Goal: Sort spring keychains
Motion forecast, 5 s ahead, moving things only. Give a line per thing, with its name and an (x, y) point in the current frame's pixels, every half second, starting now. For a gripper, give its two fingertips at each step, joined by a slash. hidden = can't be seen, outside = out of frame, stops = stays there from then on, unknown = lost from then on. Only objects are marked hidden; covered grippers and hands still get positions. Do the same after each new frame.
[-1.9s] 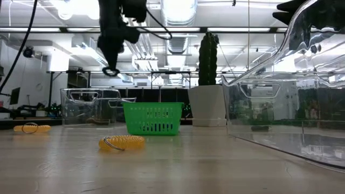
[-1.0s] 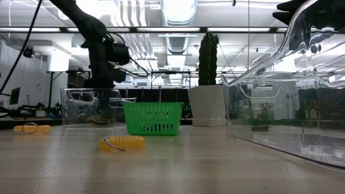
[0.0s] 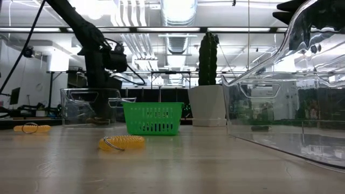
robot's left gripper: (102, 115)/(103, 115) (105, 111)/(108, 111) (117, 79)/(121, 77) (119, 50)/(121, 46) (104, 45)/(106, 40) (97, 28)/(97, 22) (95, 38)/(96, 33) stops
robot's right gripper: (277, 9)/(274, 14) (277, 9)/(274, 14) (275, 4)/(272, 8) (267, 53)/(267, 56) (272, 65)/(274, 70) (270, 95)/(274, 99) (265, 111)/(269, 114) (258, 122)/(262, 123) (264, 133)/(266, 132) (261, 126)/(262, 126) (257, 117)/(257, 117)

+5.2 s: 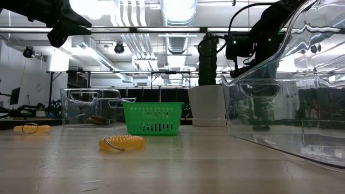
robot's left gripper: (95, 39)/(96, 33) (95, 39)/(96, 33) (95, 39)/(96, 33) (95, 39)/(96, 33) (95, 39)/(96, 33) (95, 39)/(96, 33) (95, 39)/(96, 33) (96, 41)/(97, 35) (99, 46)/(100, 40) (102, 48)/(104, 42) (125, 20)/(124, 12)
robot's right gripper: (257, 117)/(257, 117) (259, 119)/(262, 119) (257, 122)/(261, 121) (264, 130)/(268, 129) (267, 130)/(268, 130) (260, 123)/(260, 123) (243, 79)/(243, 79) outside outside outside outside

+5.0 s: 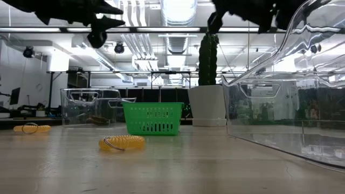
black spring keychain: hidden (168, 12) (163, 15) (162, 14) (162, 16) (163, 19) (161, 23) (145, 40) (129, 57) (115, 72) (108, 78)
robot's left gripper: (125, 20)/(124, 12) (142, 11)/(141, 2) (145, 11)/(144, 2) (151, 14)/(150, 5) (163, 15)/(163, 6) (167, 19)/(167, 11) (166, 17)/(167, 16) (166, 25)/(166, 23) (139, 54)/(139, 54) (118, 67)/(118, 66) (109, 75)/(110, 75)
robot's right gripper: outside (171, 13)/(171, 13) (167, 13)/(167, 13) (166, 13)/(166, 13) (167, 16)/(167, 16) (168, 19)/(168, 19) (168, 19)/(168, 19) (168, 19)/(169, 24) (190, 13)/(189, 19) outside outside

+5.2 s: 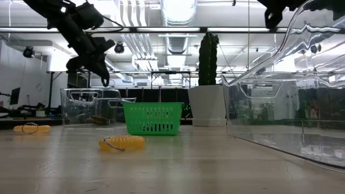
black spring keychain: (105, 80) (103, 91) (103, 110) (103, 114) (104, 118) stops
robot's left gripper: (108, 76)/(109, 75) (107, 84)/(107, 84) (106, 103)/(108, 103) (107, 105)/(109, 104) (107, 105)/(111, 104) (106, 90)/(112, 86) (83, 58)/(88, 49) (52, 69)/(54, 61) (28, 111)/(29, 109) (28, 123)/(29, 123) (30, 132)/(31, 132)

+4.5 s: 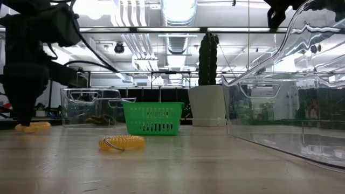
yellow spring keychain: (33, 127) (29, 128) (28, 128) (56, 109) (112, 27) hidden hidden (225, 0) (243, 18) (256, 42) (258, 62)
robot's left gripper: (28, 123)/(29, 123) (30, 132)/(31, 132) (29, 136)/(29, 136) (61, 104)/(61, 104) outside outside outside outside (248, 6)/(248, 5) (260, 54)/(261, 54) (260, 65)/(261, 64)
robot's right gripper: outside outside outside outside outside outside outside outside/(250, 2) (246, 7)/(242, 18) (252, 12)/(247, 23) (252, 12)/(248, 23)

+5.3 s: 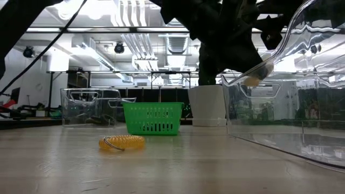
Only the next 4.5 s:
yellow spring keychain: (259, 74) (257, 82) (274, 99) (305, 124) (317, 134) stops
robot's left gripper: (261, 71)/(262, 70) (260, 76)/(261, 75) (259, 81)/(260, 80) (259, 76)/(265, 69) (207, 26)/(209, 16) (147, 30)/(147, 19) (147, 53)/(147, 38) (118, 95)/(120, 88) (127, 104)/(131, 98) (129, 119)/(134, 115)

